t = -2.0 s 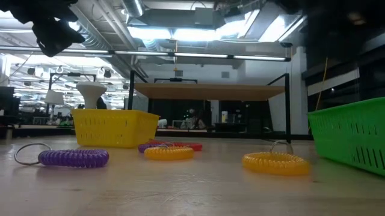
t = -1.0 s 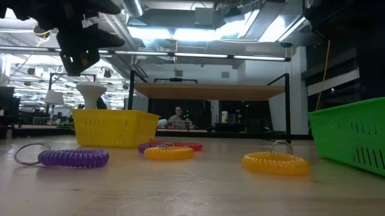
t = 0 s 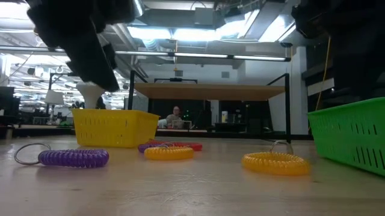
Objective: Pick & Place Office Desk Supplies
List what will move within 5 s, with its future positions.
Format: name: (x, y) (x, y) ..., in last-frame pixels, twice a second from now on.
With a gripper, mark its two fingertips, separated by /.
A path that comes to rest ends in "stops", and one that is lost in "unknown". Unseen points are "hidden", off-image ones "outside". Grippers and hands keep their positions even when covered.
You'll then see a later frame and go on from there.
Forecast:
purple coil keychain: (72, 158) (64, 160) (68, 158) (117, 75) (120, 89) (123, 100) hidden hidden hidden hidden hidden
robot's left gripper: (118, 84)/(111, 67) (99, 157)/(80, 158) (105, 160)/(97, 162) (139, 84)/(139, 83) (134, 68)/(135, 68) (127, 100)/(129, 99) (166, 63)/(167, 49) (177, 74)/(171, 61) (197, 118)/(188, 113) (180, 135)/(170, 133) (169, 157)/(160, 158)
robot's right gripper: (337, 83)/(353, 93) (339, 83)/(350, 93) (332, 83)/(344, 93) (326, 83)/(339, 92) (317, 82)/(333, 92) (314, 82)/(331, 92) (309, 83)/(326, 91) (303, 85)/(319, 92) (307, 85)/(322, 93) (307, 85)/(321, 93) (317, 78)/(332, 84)

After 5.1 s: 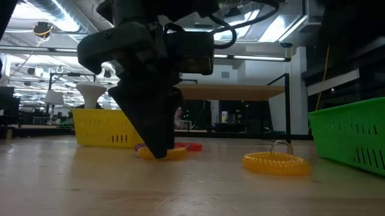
orange coil keychain: (162, 153) (163, 153) (193, 123) (223, 94) (244, 65) (233, 47) (231, 49) (224, 41) (199, 34) (153, 35) (126, 63)
robot's left gripper: (168, 158)/(159, 158) (172, 158)/(169, 159) (172, 171)/(172, 171) (208, 157)/(208, 156) (248, 42)/(248, 41) (234, 34)/(235, 34) (235, 38)/(235, 37) (227, 27)/(227, 26) (201, 25)/(201, 25) (157, 23)/(157, 23) (131, 51)/(131, 51)
robot's right gripper: (317, 53)/(332, 64) (340, 15)/(352, 32) (334, 3)/(347, 24) outside outside outside outside outside outside outside outside

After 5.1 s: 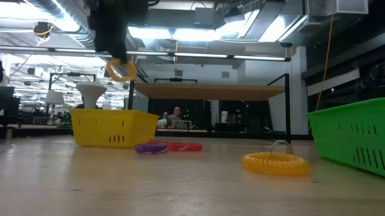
red coil keychain: (184, 146) (184, 146) (184, 146) (184, 146) (184, 146) (184, 146) (202, 125) (191, 99) (152, 80) (129, 76) hidden
robot's left gripper: (128, 62)/(128, 62) (117, 94)/(120, 90) (168, 48)/(170, 34) (194, 103)/(189, 103) (196, 131)/(191, 134) (197, 147)/(192, 151) (207, 145)/(207, 145) (226, 50)/(226, 50) (178, 30)/(178, 30) (127, 92)/(127, 91) (121, 99)/(123, 94)

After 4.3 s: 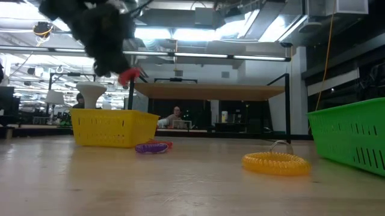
purple coil keychain: (151, 148) (151, 148) (151, 148) (151, 148) (151, 148) (149, 149) (169, 132) (205, 103) (217, 21) (153, 31) (126, 78)
robot's left gripper: (137, 74)/(137, 74) (123, 99)/(123, 96) (146, 55)/(145, 40) (148, 64)/(134, 60) (154, 126)/(135, 130) (148, 144)/(127, 149) (147, 153)/(136, 155) (201, 95)/(201, 95) outside (158, 21)/(158, 21) (125, 78)/(125, 76)

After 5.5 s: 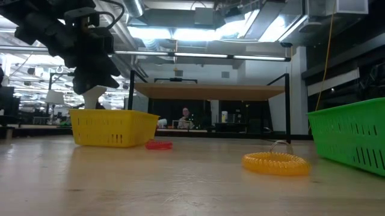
red coil keychain: (159, 145) (159, 145) (159, 145) (159, 145) (159, 145) (177, 127) (199, 83) (190, 43) (160, 51) (142, 65) (125, 87)
robot's left gripper: (121, 84)/(122, 74) (141, 49)/(140, 36) (160, 93)/(156, 89) (166, 135)/(160, 136) (162, 147)/(159, 149) (166, 145)/(165, 145) (212, 65)/(212, 65) (195, 37)/(195, 37) (159, 41)/(159, 40) (140, 61)/(141, 61) (125, 86)/(125, 86)

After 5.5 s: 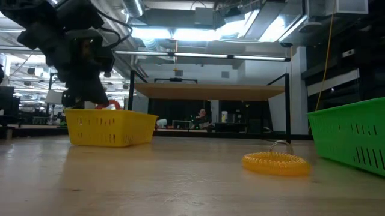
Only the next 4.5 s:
orange coil keychain: (276, 163) (276, 163) (276, 163) (276, 163) (276, 163) (276, 163) (276, 163) (273, 161) (264, 125) (274, 5)
robot's left gripper: (110, 104)/(110, 104) (112, 106)/(116, 96) (122, 97)/(126, 83) (144, 63)/(147, 46) (208, 51)/(208, 43) (276, 98)/(281, 93) (280, 128)/(289, 125) (265, 159)/(270, 162) (265, 121)/(266, 121) (263, 4)/(263, 4)
robot's right gripper: outside/(351, 30) (322, 41)/(308, 53) (315, 45)/(303, 56) (315, 45)/(303, 56) (315, 45)/(303, 56) (315, 42)/(304, 54) stops

